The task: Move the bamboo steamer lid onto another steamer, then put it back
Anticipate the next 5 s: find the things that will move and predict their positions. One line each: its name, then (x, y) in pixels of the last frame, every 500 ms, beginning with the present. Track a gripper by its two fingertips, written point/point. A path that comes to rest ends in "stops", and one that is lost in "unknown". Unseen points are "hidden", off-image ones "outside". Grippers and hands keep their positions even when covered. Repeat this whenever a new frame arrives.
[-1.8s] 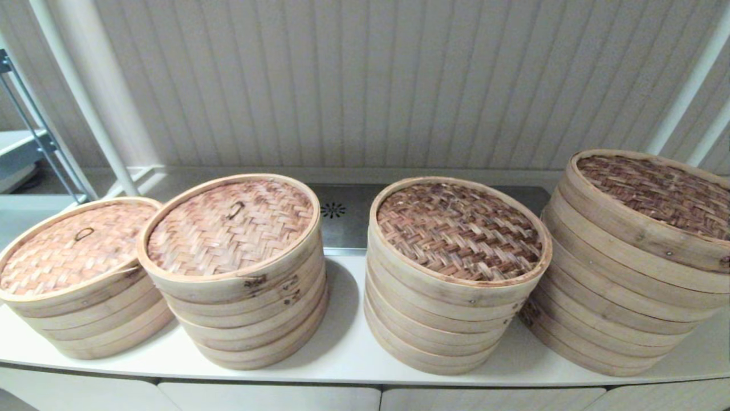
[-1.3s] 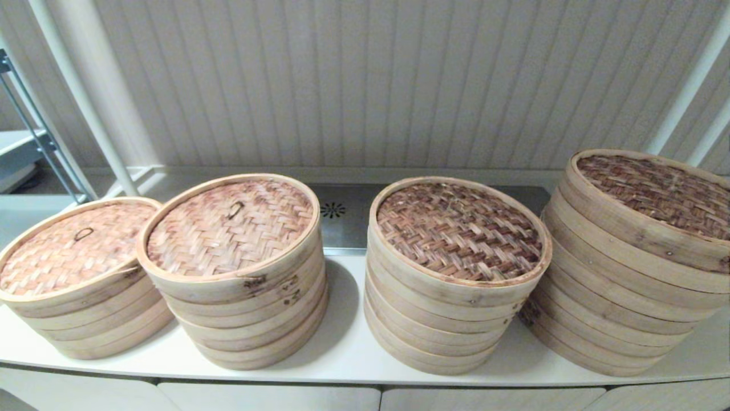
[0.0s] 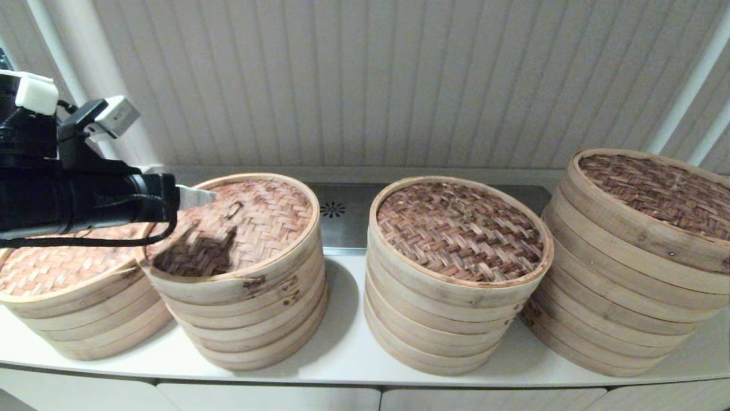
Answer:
light woven bamboo steamer lid: (229, 236) (229, 236) (229, 236) (228, 233) (222, 224) (217, 214) (162, 216) (103, 218) (61, 223) (65, 231) (69, 239)
robot's left gripper: (181, 196)/(214, 196) (204, 191)/(250, 198) (206, 202)/(253, 211) (230, 207)/(232, 208) (230, 203)/(231, 203) (220, 178)/(221, 178) (156, 164)/(157, 164) (79, 181)/(81, 181) (21, 196)/(23, 196) (42, 211)/(43, 211) (56, 218)/(57, 218)

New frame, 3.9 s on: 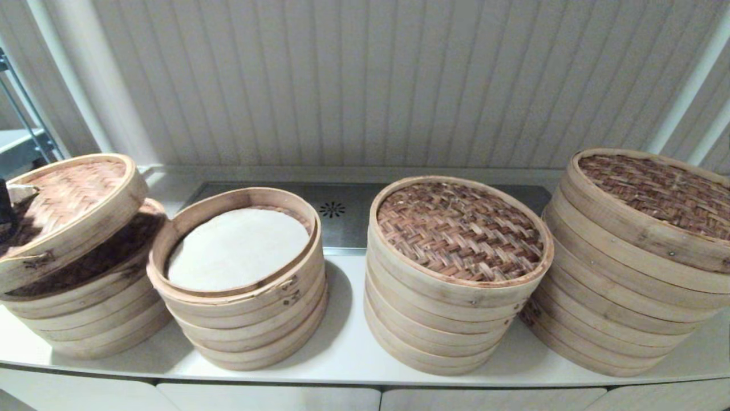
light woven bamboo steamer lid: (60, 220) (64, 228) (68, 237) (72, 241) (76, 239) (81, 237) (79, 234) (74, 231) (67, 228) (69, 233) (73, 241)
robot's left gripper: (26, 189)/(28, 189) (35, 207)/(36, 207) (53, 219)/(55, 219) (66, 212)/(67, 212) (69, 209)/(71, 209) (76, 209)/(78, 209) (72, 204)/(73, 204) (59, 202)/(61, 202) (51, 197)/(53, 197) (53, 202)/(54, 202) (59, 212)/(60, 212)

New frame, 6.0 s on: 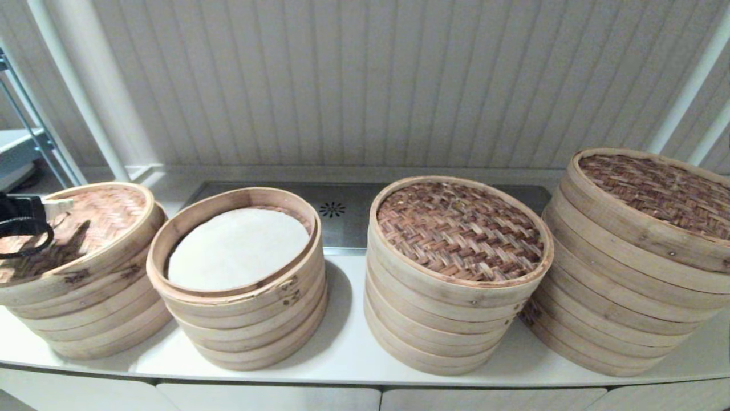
robot's left gripper: (36, 203)/(73, 203) outside/(16, 160) (26, 229)/(27, 229) (56, 329)/(57, 329) outside outside outside outside outside stops

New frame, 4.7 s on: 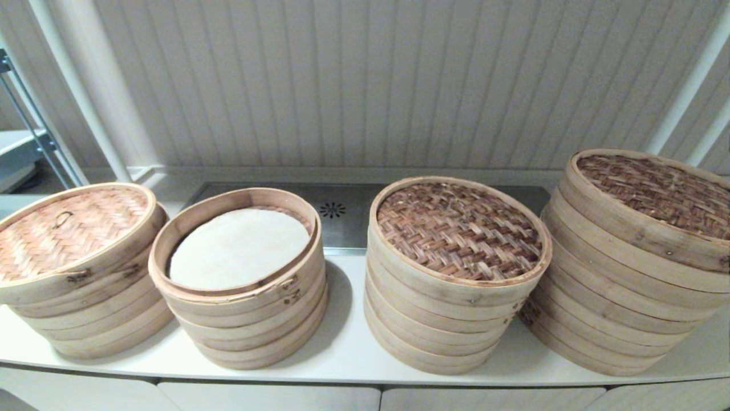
dark woven bamboo steamer lid: (460, 240) (460, 240) (460, 240) (460, 240) (460, 240) (460, 240) (460, 240) (460, 240) (461, 239) (467, 233) (473, 227)
robot's right gripper: outside outside (727, 152)/outside (677, 152)/outside (566, 159)/(629, 161) (485, 217)/(542, 207) (439, 219)/(493, 208) (429, 213)/(479, 205) (453, 208)/(456, 208) (456, 203)/(458, 203) (465, 182)/(467, 182)

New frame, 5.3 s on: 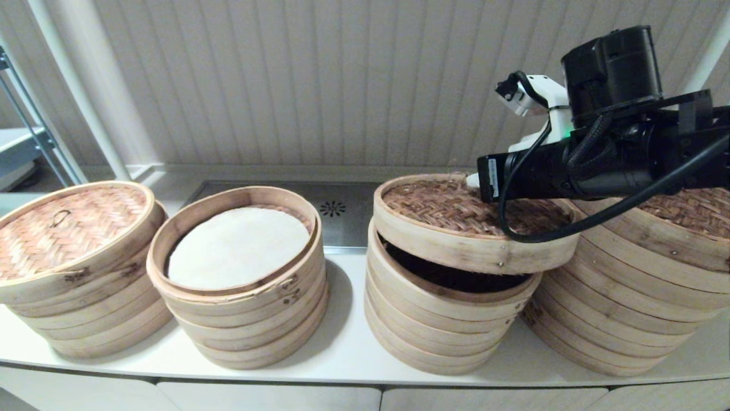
dark woven bamboo steamer lid: (477, 224) (504, 198) (541, 167) (587, 151) (617, 149) (640, 151) (663, 154) (673, 162) (668, 174) (665, 182) (667, 182)
robot's right gripper: (470, 173)/(472, 172) (487, 147)/(489, 147) (529, 109)/(531, 109) (578, 92)/(580, 92) (626, 94)/(629, 94) (661, 101)/(663, 101) (693, 104)/(696, 104) (708, 116)/(711, 116) (699, 132)/(702, 132) (706, 135)/(709, 135) (709, 136)/(712, 136)

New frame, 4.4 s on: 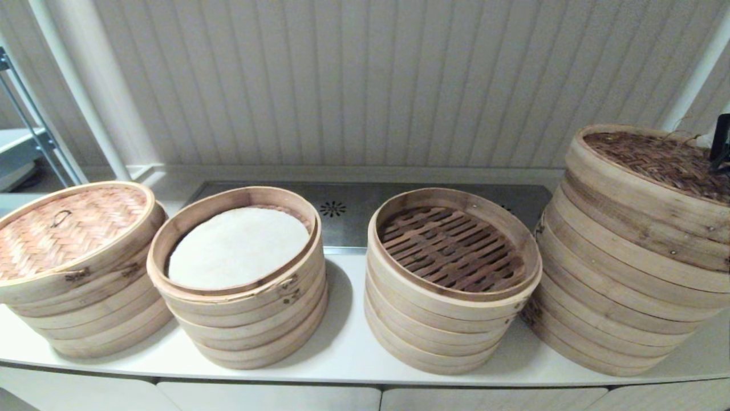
robot's right gripper: (704, 135)/(707, 135) (710, 135)/(713, 135) (703, 142)/(705, 142) (690, 136)/outside outside outside (709, 388)/(711, 386) outside outside outside outside

